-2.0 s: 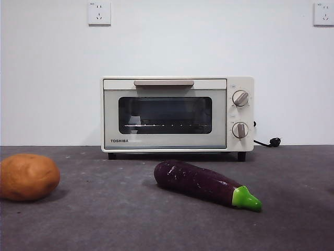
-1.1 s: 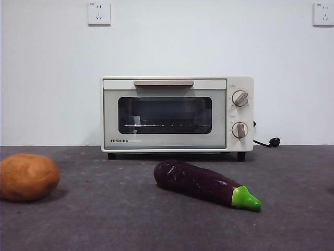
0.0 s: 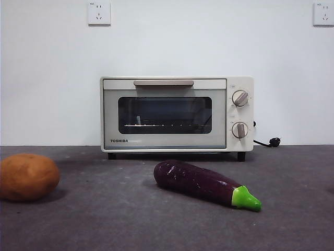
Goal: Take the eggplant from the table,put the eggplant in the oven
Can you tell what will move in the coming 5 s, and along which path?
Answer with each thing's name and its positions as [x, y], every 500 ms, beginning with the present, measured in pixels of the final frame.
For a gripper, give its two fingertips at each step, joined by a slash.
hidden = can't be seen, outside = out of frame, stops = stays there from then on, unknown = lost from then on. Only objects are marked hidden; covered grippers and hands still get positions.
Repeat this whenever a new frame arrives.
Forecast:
left gripper: outside outside outside outside outside [122, 13]/[124, 11] [142, 47]/[144, 45] [148, 69]/[150, 67] [151, 78]/[153, 76] [155, 80]/[157, 78] [159, 81]/[162, 79]

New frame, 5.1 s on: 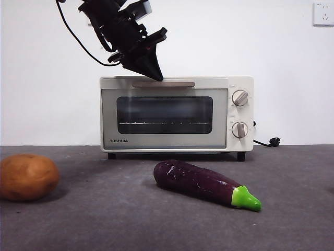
oven door with glass window: [164, 113] [164, 118] [164, 141] [164, 152] stops
left gripper: [160, 81]/[163, 79] [173, 92]/[176, 90] [184, 95]/[187, 92] [184, 94]/[187, 91] [168, 33]/[172, 30] outside outside outside outside outside outside

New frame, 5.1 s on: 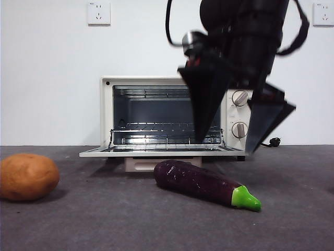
purple eggplant with green stem: [204, 185] [205, 185] [203, 161] [196, 115] [189, 97] [189, 108] [192, 111] [193, 119] stops
right gripper: [198, 143]/[248, 153] [193, 186]/[235, 188] [207, 174]/[228, 168] [199, 124]/[219, 121] [188, 102]/[205, 104] [187, 113]/[203, 116] [190, 117]/[205, 120] [188, 117]/[208, 120] [183, 117]/[209, 121] [177, 109]/[207, 120] [176, 84]/[209, 101]

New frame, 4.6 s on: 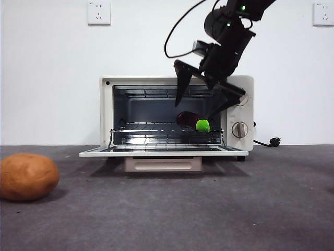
left gripper: outside outside outside outside outside outside outside [49, 42]/[51, 40] [57, 99]/[60, 96] [70, 155]/[72, 152] [84, 165]/[87, 161]
right gripper: [176, 107]/[207, 119] [176, 78]/[209, 95] [182, 4]/[218, 28] outside outside outside outside outside outside outside outside

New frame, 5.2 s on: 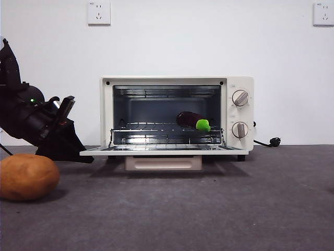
purple eggplant with green stem: [193, 121] [193, 118] [191, 115] [190, 114] [188, 117] stops
oven door with glass window: [164, 152] [165, 140] [165, 131] [165, 117] [165, 114] stops
left gripper: [91, 163]/[93, 159] [96, 151]/[98, 147] [100, 140]/[102, 137] [101, 103]/[102, 100] [116, 93]/[117, 90] [117, 77]/[118, 75] [115, 58]/[116, 55] outside outside outside outside

